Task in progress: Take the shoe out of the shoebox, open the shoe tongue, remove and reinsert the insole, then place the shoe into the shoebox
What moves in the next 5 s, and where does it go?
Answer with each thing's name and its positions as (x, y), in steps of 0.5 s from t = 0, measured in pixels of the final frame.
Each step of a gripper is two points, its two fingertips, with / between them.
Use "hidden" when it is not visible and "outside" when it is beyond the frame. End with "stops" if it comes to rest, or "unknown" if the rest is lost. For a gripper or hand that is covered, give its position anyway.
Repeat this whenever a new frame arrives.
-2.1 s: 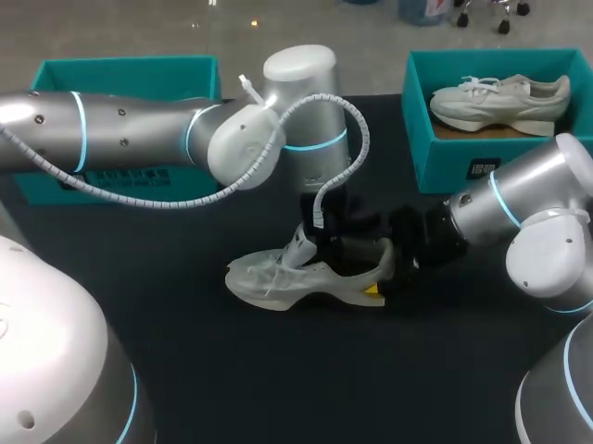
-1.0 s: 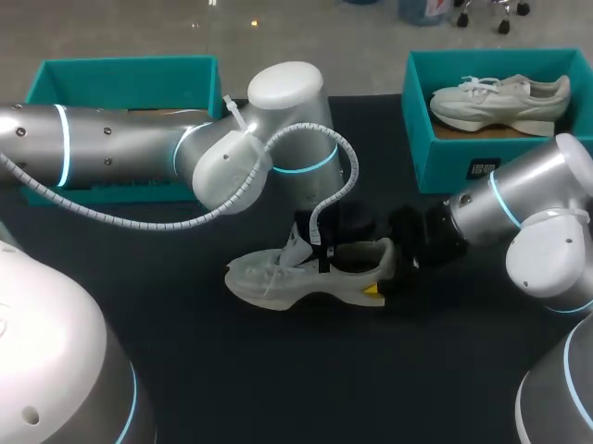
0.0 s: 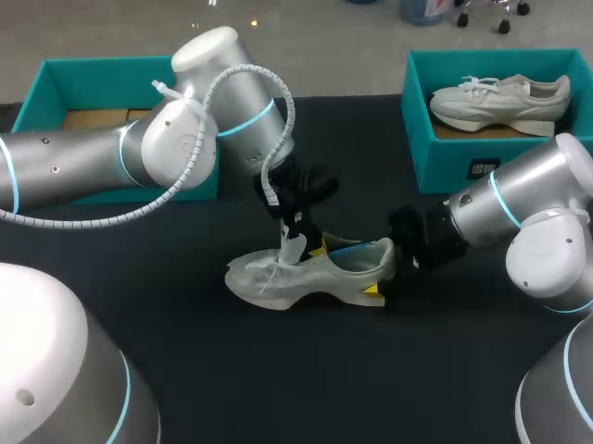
blue and black insole: (309, 266) (309, 261) (311, 259) (314, 258) (317, 256) (317, 256) (320, 255) (324, 251) (327, 242) (329, 233) (332, 225)
robot's left gripper: (323, 259)/(323, 260) (321, 251)/(321, 251) (324, 236)/(324, 237) (332, 231)/(330, 234) (344, 226)/(335, 246) (339, 230)/(335, 259) (336, 238)/(336, 253) (341, 240)/(341, 242) (339, 222)/(338, 224) (343, 205)/(342, 207) (341, 202)/(341, 204)

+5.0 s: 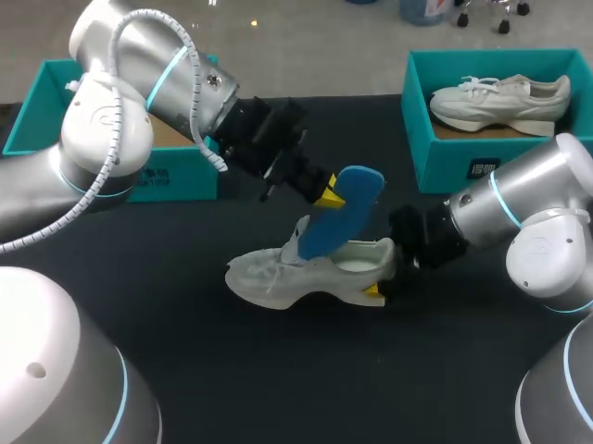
blue and black insole: (332, 225) (332, 225) (352, 193) (362, 168) (369, 150) (370, 151) (366, 152) (346, 136) stops
robot's left gripper: (341, 202)/(341, 204) (341, 202)/(340, 204) (354, 179)/(353, 181) (351, 149)/(350, 151) (355, 121)/(354, 122) (349, 112)/(348, 112) (348, 121)/(347, 121) (330, 102)/(330, 101) stops

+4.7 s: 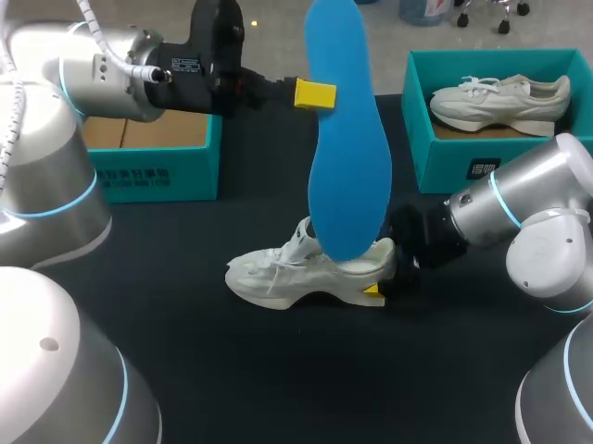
robot's right gripper: (366, 294)/(365, 262) (369, 295)/(369, 258) (375, 287)/(376, 247) (373, 279)/(379, 240) (369, 276)/(377, 236) (370, 275)/(376, 235) (366, 277)/(371, 237) (367, 279)/(372, 238) (365, 277)/(370, 237) (355, 251)/(357, 210) (335, 260)/(335, 222)

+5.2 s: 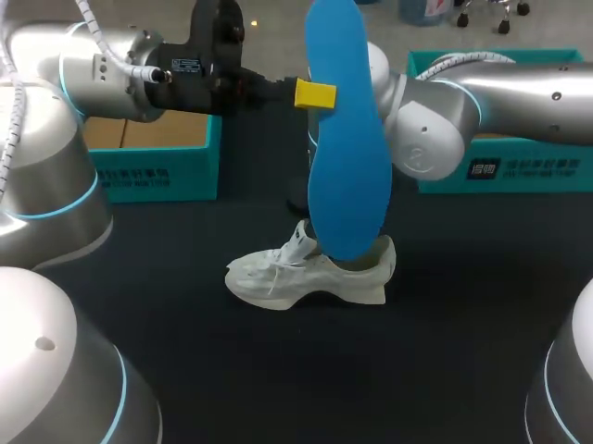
white sneaker: (311, 274) (311, 272) (299, 254) (303, 246) (323, 231) (323, 232) (324, 237) stops
robot's right gripper: (336, 262)/(337, 231) (337, 248)/(337, 245) (327, 243)/(328, 242) (332, 240)/(334, 239) (345, 238)/(346, 238) (340, 239)/(342, 239) (340, 244)/(342, 244) (329, 241)/(347, 242) (332, 217)/(373, 225) (341, 198)/(379, 213) (377, 122)/(397, 158)

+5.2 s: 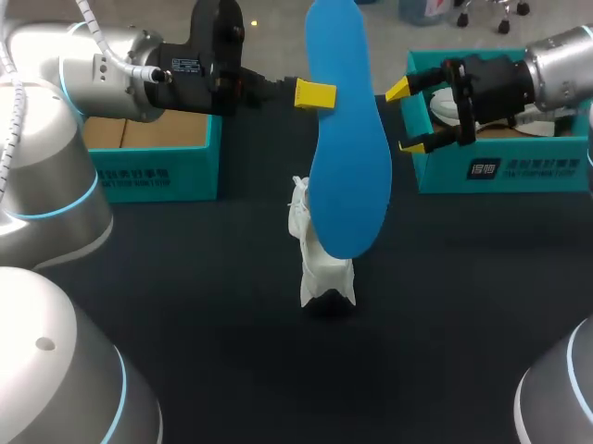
blue and black insole: (347, 132) (347, 132) (347, 132) (339, 133) (330, 128) (323, 120) (316, 111) (318, 107) (316, 121) (325, 129) (336, 125)
robot's left gripper: (333, 98)/(332, 97) (333, 98)/(332, 97) (333, 98)/(332, 97) (333, 100)/(332, 100) (305, 99)/(304, 100) (306, 95)/(305, 97) (308, 106)/(307, 108) (310, 106)/(310, 109) (309, 133)/(308, 135) (320, 142)/(319, 143) (337, 136)/(337, 138)
robot's right gripper: (386, 100)/(399, 144) (388, 104)/(395, 149) (382, 83)/(383, 128) (375, 82)/(377, 126) (376, 82)/(377, 126) (375, 82)/(377, 126) (375, 82)/(377, 126) (375, 82)/(377, 126) (375, 82)/(377, 126) (363, 82)/(366, 128) (347, 95)/(350, 120)

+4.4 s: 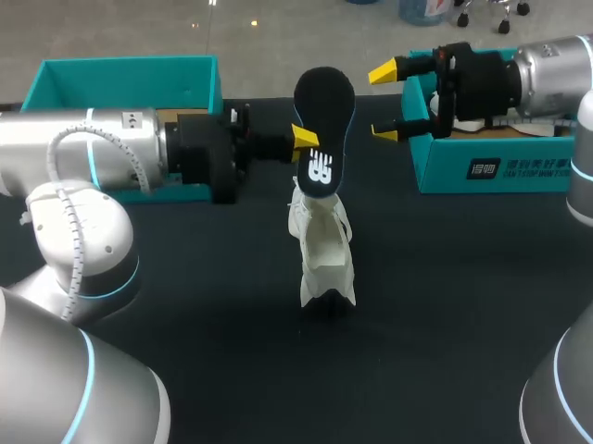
blue and black insole: (322, 130) (334, 126) (342, 122) (343, 125) (343, 132) (340, 139) (337, 143) (332, 146) stops
robot's left gripper: (316, 142)/(316, 144) (335, 137)/(335, 139) (340, 137)/(340, 139) (341, 131)/(336, 150) (323, 96)/(301, 143) (317, 95)/(278, 134) (320, 92)/(271, 122) (330, 84)/(274, 105) (345, 83)/(286, 96) (345, 86)/(285, 95) (350, 83)/(290, 95)
robot's right gripper: (368, 82)/(371, 127) (348, 90)/(351, 123) (349, 105)/(350, 115) (350, 111)/(350, 113) (350, 121)/(350, 124) (345, 126)/(346, 128) (344, 132)/(345, 134) (337, 131)/(338, 134) stops

